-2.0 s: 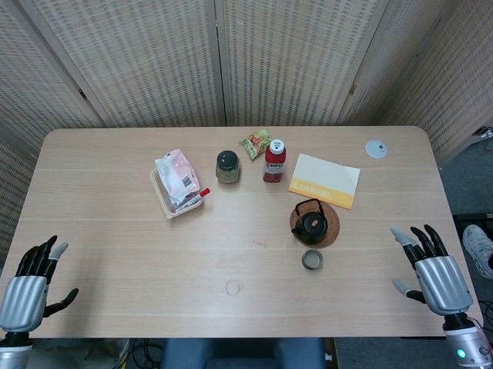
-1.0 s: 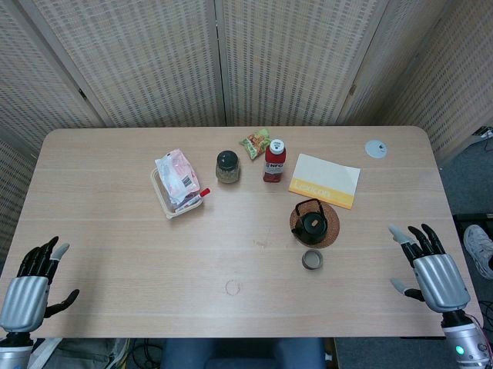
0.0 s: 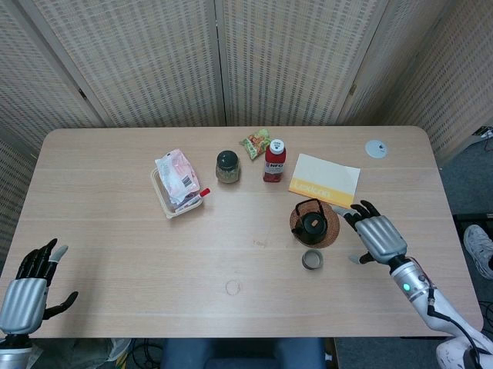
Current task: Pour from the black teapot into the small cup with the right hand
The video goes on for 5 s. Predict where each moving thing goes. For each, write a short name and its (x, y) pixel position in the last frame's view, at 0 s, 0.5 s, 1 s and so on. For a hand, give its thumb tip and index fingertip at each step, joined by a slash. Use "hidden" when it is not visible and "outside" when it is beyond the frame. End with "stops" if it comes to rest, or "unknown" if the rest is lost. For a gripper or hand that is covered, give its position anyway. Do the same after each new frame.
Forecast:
left robot hand: (76, 293)/(66, 247) (75, 293)/(65, 248) (75, 293)/(65, 248) (72, 293)/(61, 248) (70, 293)/(59, 247) (69, 292)/(58, 246) (69, 293)/(58, 247) stops
right robot hand: (350, 258)/(333, 208) (324, 244)/(305, 196) (304, 233)/(288, 189) (301, 232)/(286, 188) (301, 230)/(287, 186) (306, 233)/(289, 188) (318, 244)/(299, 201) (333, 256)/(308, 216) (336, 263)/(315, 230) (336, 265)/(316, 235) (335, 266)/(316, 239)

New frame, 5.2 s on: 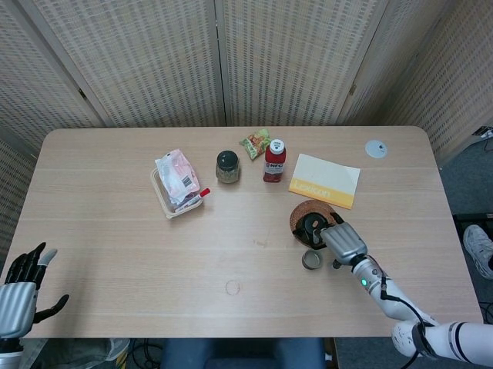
black teapot: (312, 230) (315, 232) (318, 234) (319, 236) (319, 235) (319, 235) (319, 233) (318, 230) (324, 225) (326, 230) (332, 239)
right robot hand: (334, 267)/(316, 240) (337, 271)/(319, 245) (340, 274)/(322, 248) (339, 271)/(324, 249) (334, 262)/(322, 245) (325, 256)/(324, 243) (320, 248)/(324, 239) (317, 241)/(324, 234) (320, 239)/(327, 234) (323, 247)/(329, 241) (329, 259)/(335, 252)

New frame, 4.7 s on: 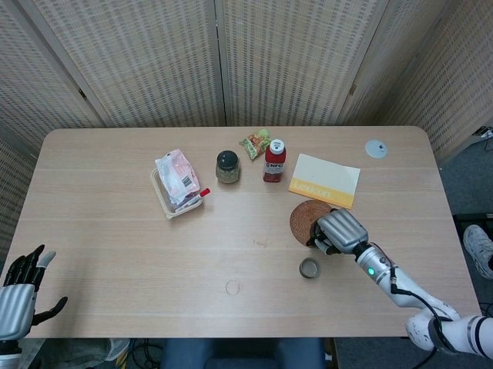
black teapot: (328, 234) (335, 242) (336, 246) (332, 244) (330, 241) (331, 239) (332, 238) (331, 238) (331, 238) (329, 239) (330, 243)
right robot hand: (325, 253)/(331, 246) (332, 263)/(337, 256) (331, 269)/(336, 262) (325, 270)/(331, 262) stops

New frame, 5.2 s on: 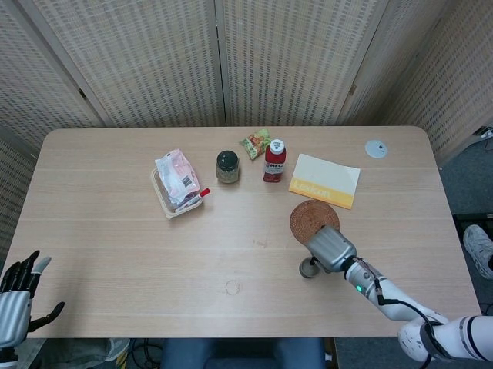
black teapot: (330, 245) (333, 229) (326, 225) (318, 223) (318, 221) (320, 222) stops
left robot hand: (63, 303)/(50, 258) (69, 303)/(58, 257) (72, 303)/(61, 258) (72, 304)/(61, 258) (72, 304)/(61, 258) (72, 304)/(62, 259) (71, 305)/(61, 260) (69, 306)/(59, 261) (69, 306)/(58, 261) (69, 303)/(58, 258) (72, 298)/(60, 252)
right robot hand: (324, 271)/(330, 262) (329, 246)/(336, 238) (329, 233)/(335, 224) (325, 229)/(331, 220) (325, 228)/(330, 220) (328, 228)/(330, 221) (329, 229)/(327, 219) (330, 231)/(324, 217) (326, 231)/(311, 203) (329, 224)/(312, 184) (363, 234)/(353, 189)

